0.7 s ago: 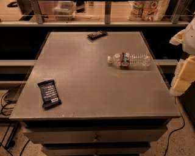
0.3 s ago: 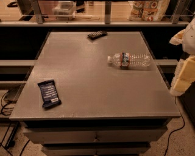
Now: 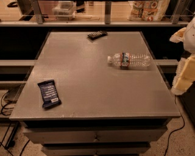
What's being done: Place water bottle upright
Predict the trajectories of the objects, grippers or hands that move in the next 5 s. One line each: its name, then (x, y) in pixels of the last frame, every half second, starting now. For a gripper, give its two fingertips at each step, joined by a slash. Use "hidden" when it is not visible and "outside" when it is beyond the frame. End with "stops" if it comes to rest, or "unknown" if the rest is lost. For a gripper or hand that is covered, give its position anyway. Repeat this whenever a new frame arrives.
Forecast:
robot gripper: (175, 92)/(171, 40) (166, 86)/(157, 37) (160, 83)/(148, 36) (153, 81)/(141, 37) (144, 76)/(130, 38) (141, 74)/(131, 42) (139, 73)/(131, 45) (135, 76)/(129, 50) (133, 74)/(129, 54) (131, 71)/(129, 57) (130, 68)/(129, 58)

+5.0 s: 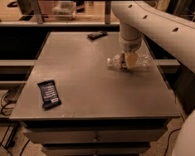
clear plastic water bottle: (130, 61) (129, 55) (128, 50) (128, 44) (129, 38) (128, 37) (124, 41) (124, 43) (126, 45) (125, 48) (123, 52)
robot gripper: (130, 68)/(129, 58) (129, 63)/(127, 51) (128, 58)/(125, 45) (127, 53)/(124, 38) (127, 50)/(125, 33) (126, 49)/(125, 31) (122, 53)/(122, 35) (119, 53)/(123, 37) (119, 54)/(123, 39) (119, 57)/(123, 43) (117, 60)/(121, 46)

